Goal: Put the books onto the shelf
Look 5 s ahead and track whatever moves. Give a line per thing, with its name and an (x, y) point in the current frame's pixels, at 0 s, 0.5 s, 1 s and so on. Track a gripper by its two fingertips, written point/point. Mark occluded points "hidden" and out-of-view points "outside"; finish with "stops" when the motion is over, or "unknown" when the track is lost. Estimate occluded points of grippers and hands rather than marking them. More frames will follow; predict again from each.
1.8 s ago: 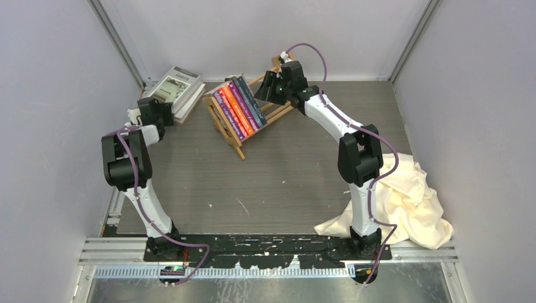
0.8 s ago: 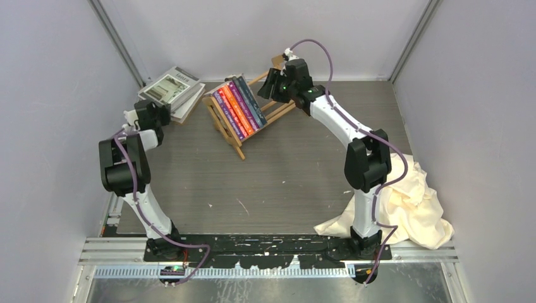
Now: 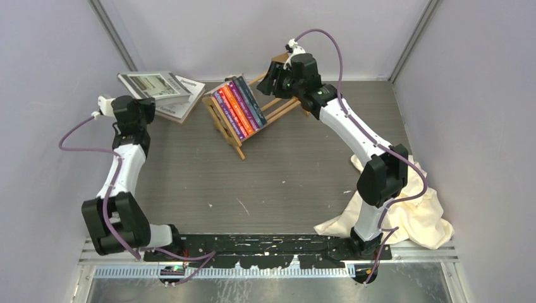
grey ianra book: (155, 87) (146, 85) (154, 65) (168, 56) (182, 48) (194, 48) (207, 48) (219, 49) (223, 48) (225, 47) (236, 45)
robot's left gripper: (151, 100)/(151, 99) (142, 102)/(142, 101) (144, 88)/(144, 87) (153, 80)/(153, 79) (160, 72)/(160, 71) (170, 70)/(170, 69) (182, 70)/(182, 69) (190, 69)/(190, 68) (194, 67)/(194, 67) (195, 68)/(195, 67) (195, 70)/(193, 62)
robot's right gripper: (258, 88)/(270, 89) (249, 85)/(266, 87) (240, 74)/(255, 77) (243, 55)/(254, 60) (246, 38)/(252, 47) (244, 36)/(248, 47) (243, 33)/(246, 45) (243, 33)/(245, 45) (243, 37)/(244, 46) (247, 41)/(247, 44) (255, 39)/(256, 43)

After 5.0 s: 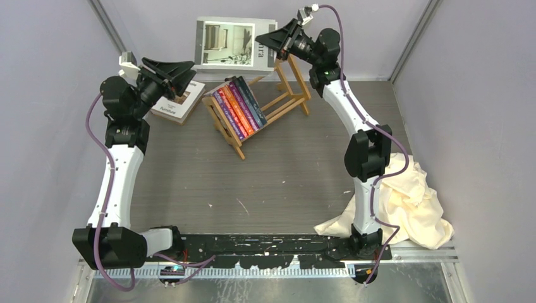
grey ianra book: (236, 45) (246, 44) (252, 39) (269, 51) (281, 63) (281, 73) (275, 83) (270, 91) stops
robot's left gripper: (195, 70)/(193, 62) (195, 72)/(192, 61) (196, 76)/(192, 62) (196, 76)/(192, 62) (197, 76)/(192, 61) (199, 75)/(194, 61) (201, 79)/(197, 65) stops
robot's right gripper: (256, 39)/(256, 42) (265, 37)/(265, 40) (272, 33)/(274, 35) (283, 44)/(288, 44) (291, 55)/(297, 54) (282, 64)/(288, 61) (272, 79)/(278, 75) (265, 84)/(272, 80) (262, 88)/(270, 83) (259, 96)/(272, 88) (259, 96)/(274, 87)

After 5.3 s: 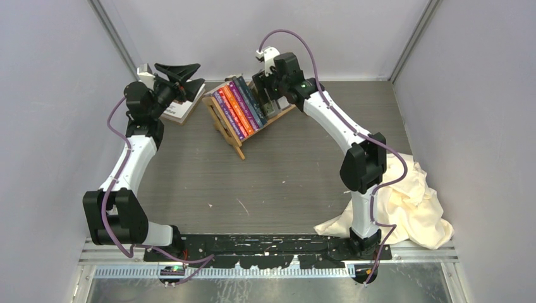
robot's left gripper: (204, 79)/(199, 65) (204, 82)/(199, 68) (200, 89)/(196, 74) (194, 127)/(190, 111) (192, 133)/(187, 116) (188, 123)/(182, 106) (184, 114)/(177, 97) stops
robot's right gripper: (259, 95)/(274, 86) (259, 90)/(276, 81) (261, 86)/(277, 76) (261, 75)/(280, 67) (259, 78)/(279, 70) (270, 101)/(289, 94) (272, 124)/(291, 118) (269, 118)/(288, 112) (273, 115)/(291, 110) (273, 117)/(289, 112) (270, 111)/(283, 107)

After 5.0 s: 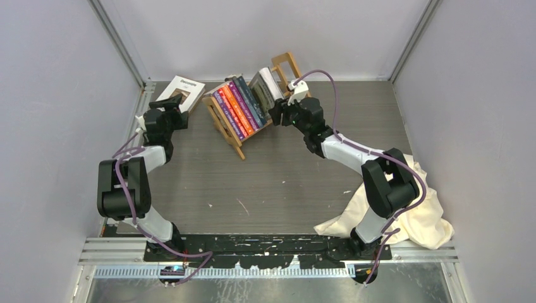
grey ianra book: (267, 93) (268, 88) (269, 69) (270, 42) (270, 57) (269, 79) (269, 87) (263, 88) (268, 87) (277, 102) (298, 129)
robot's right gripper: (270, 111)/(282, 106) (274, 108)/(283, 105) (273, 86)/(283, 82) (277, 59)/(288, 55) (280, 75)/(290, 71) (274, 88)/(284, 84) (272, 95)/(282, 91) (265, 96)/(280, 90) (265, 100)/(280, 94) (269, 107)/(284, 101) (275, 99)/(292, 94)

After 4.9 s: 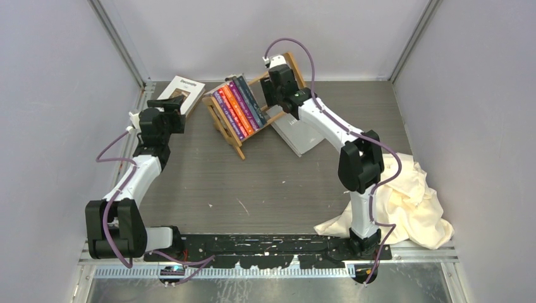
grey ianra book: (298, 128) (298, 131) (301, 132) (304, 132) (307, 132) (310, 133) (311, 137) (308, 142) (304, 147) (295, 156) (288, 164)
robot's left gripper: (184, 114)/(182, 97) (183, 118)/(180, 100) (184, 121)/(181, 103) (184, 121)/(181, 104) (185, 125)/(182, 108) (181, 124)/(178, 107) (180, 129)/(177, 112) (180, 132)/(178, 114) (183, 128)/(182, 111) (204, 134)/(207, 118) (244, 162)/(255, 152)
robot's right gripper: (272, 97)/(289, 91) (288, 123)/(305, 117) (289, 136)/(305, 130) (291, 146)/(305, 139) (300, 146)/(303, 144) (305, 147)/(307, 146) (307, 145)/(309, 144) (308, 146)/(309, 146) (303, 135)/(303, 135) (298, 149)/(299, 149) (301, 158)/(302, 158)

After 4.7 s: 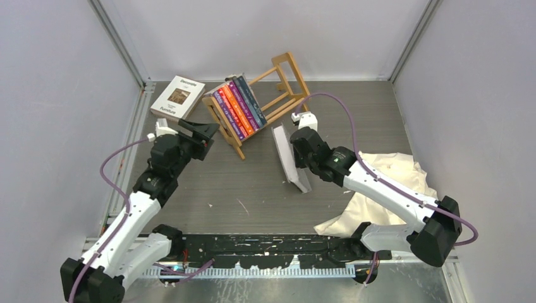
grey ianra book: (292, 159) (286, 166) (281, 172) (281, 172) (282, 171) (285, 170) (284, 169) (277, 169) (271, 170) (266, 170) (266, 170)
robot's left gripper: (213, 139)/(218, 124) (250, 170)/(263, 161) (254, 177)/(268, 170) (258, 182)/(271, 174) (262, 183)/(273, 176) (269, 179)/(269, 178) (268, 173)/(268, 173) (258, 169)/(259, 169) (252, 168)/(253, 168) (248, 169)/(249, 169) (247, 170)/(247, 169)
robot's right gripper: (299, 154)/(299, 154) (302, 159)/(306, 158) (300, 159)/(314, 158) (301, 158)/(315, 158) (303, 159)/(317, 160) (303, 161)/(316, 161) (305, 157)/(319, 158) (300, 155)/(317, 157) (290, 169)/(305, 174) (286, 174)/(298, 182) (283, 174)/(293, 185)

